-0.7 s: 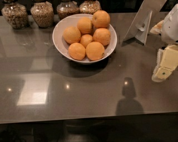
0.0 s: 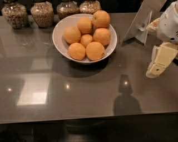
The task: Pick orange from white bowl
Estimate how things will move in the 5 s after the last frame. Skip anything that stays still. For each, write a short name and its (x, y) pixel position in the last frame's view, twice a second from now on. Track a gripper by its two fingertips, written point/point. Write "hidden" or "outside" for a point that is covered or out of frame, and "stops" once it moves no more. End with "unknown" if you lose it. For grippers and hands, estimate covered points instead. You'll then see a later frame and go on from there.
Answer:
robot gripper: (149, 75)/(147, 29) (133, 61)/(134, 19) (123, 53)/(127, 11) (117, 46)/(123, 5) (108, 36)/(119, 1) (103, 30)/(117, 1) (99, 27)/(114, 2) (96, 26)/(111, 5) (94, 27)/(108, 8) (93, 29)/(106, 12) (94, 28)/(105, 14)

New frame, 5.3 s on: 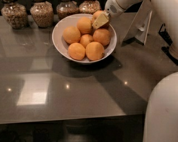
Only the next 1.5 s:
orange: (101, 19) (101, 19) (100, 17) (99, 16)
robot gripper: (95, 27)/(104, 15) (95, 26)/(104, 14) (94, 24)/(103, 12) (94, 24)/(103, 11)

